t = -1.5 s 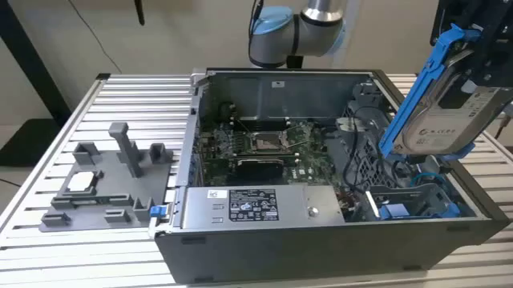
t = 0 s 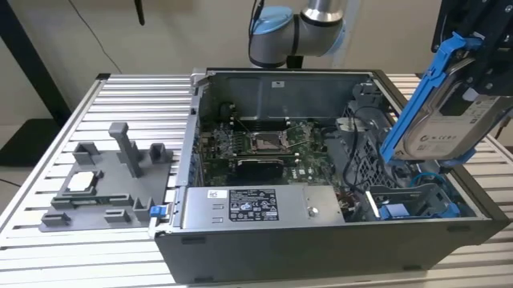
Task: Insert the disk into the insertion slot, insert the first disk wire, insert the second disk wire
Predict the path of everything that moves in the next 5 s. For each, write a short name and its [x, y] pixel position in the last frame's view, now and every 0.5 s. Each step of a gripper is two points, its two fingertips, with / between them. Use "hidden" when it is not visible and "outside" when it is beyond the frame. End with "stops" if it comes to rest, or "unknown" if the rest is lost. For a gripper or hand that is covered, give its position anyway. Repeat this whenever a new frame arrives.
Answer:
hard disk in blue caddy: [453, 105] [452, 107] [451, 109] [450, 111] [450, 113] [449, 115] [448, 117] [446, 121] [444, 126] [443, 132] [442, 139]
gripper: [443, 105]/[443, 105] [442, 110]/[442, 110] [440, 113]/[440, 113] [440, 113]/[440, 113] [439, 114]/[439, 114] [439, 115]/[439, 115] [438, 117]/[438, 117] [435, 121]/[435, 121] [435, 125]/[435, 125] [435, 133]/[435, 133] [434, 139]/[434, 139]

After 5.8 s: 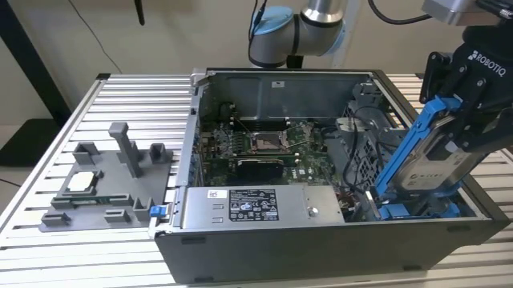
hard disk in blue caddy: [436, 150] [434, 153] [433, 155] [431, 158] [430, 161] [428, 163] [427, 165] [425, 167] [423, 171] [421, 175] [419, 178]
gripper: [430, 150]/[430, 150] [427, 155]/[427, 155] [425, 158]/[425, 158] [425, 160]/[425, 160] [424, 161]/[424, 161] [423, 162]/[423, 162] [420, 164]/[420, 164] [417, 168]/[417, 168] [414, 172]/[414, 172] stops

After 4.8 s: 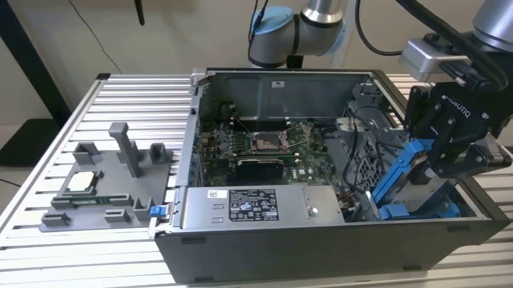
gripper: [413, 172]/[413, 172] [416, 167]/[416, 167] [414, 155]/[425, 170] [405, 133]/[441, 182] [405, 127]/[437, 176] [404, 124]/[436, 174] [410, 114]/[444, 164] [417, 102]/[454, 153] [422, 96]/[460, 147] [434, 131]/[434, 131] [438, 138]/[438, 138]

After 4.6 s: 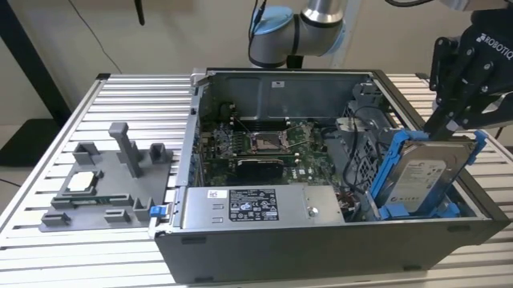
hard disk in blue caddy: [421, 175] [421, 175] [421, 175] [419, 177] [412, 189] [404, 200] [397, 211] stops
gripper: [435, 133]/[435, 133] [439, 140]/[439, 140] [439, 140]/[439, 140] [435, 135]/[435, 135] [432, 138]/[432, 138] [432, 143]/[432, 143] [431, 148]/[431, 148] [434, 144]/[434, 144] [437, 145]/[437, 145] [420, 120]/[462, 167] [417, 124]/[458, 171]

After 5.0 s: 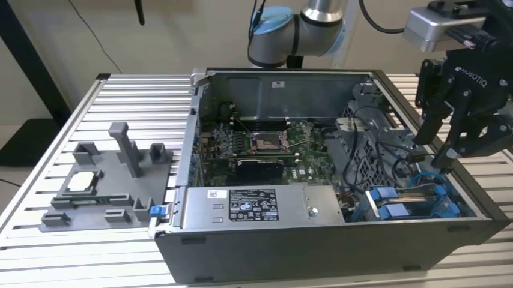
gripper: [417, 124]/[458, 171] [415, 123]/[453, 171] [413, 125]/[449, 173] [414, 127]/[446, 175] [412, 130]/[441, 178] [410, 132]/[437, 179] [408, 129]/[433, 176] [411, 128]/[436, 176] [419, 156]/[419, 156] stops

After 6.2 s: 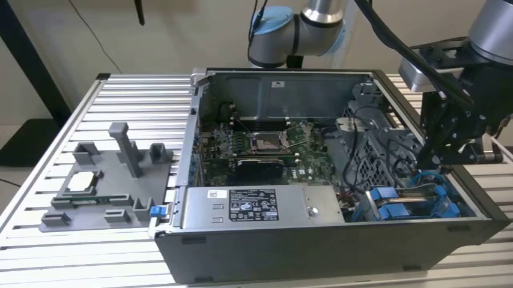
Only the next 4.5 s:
gripper: [427, 162]/[427, 162] [429, 166]/[429, 166] [430, 170]/[430, 170] [430, 171]/[430, 171] [430, 172]/[430, 172] [428, 175]/[428, 175] [427, 178]/[427, 178] stops

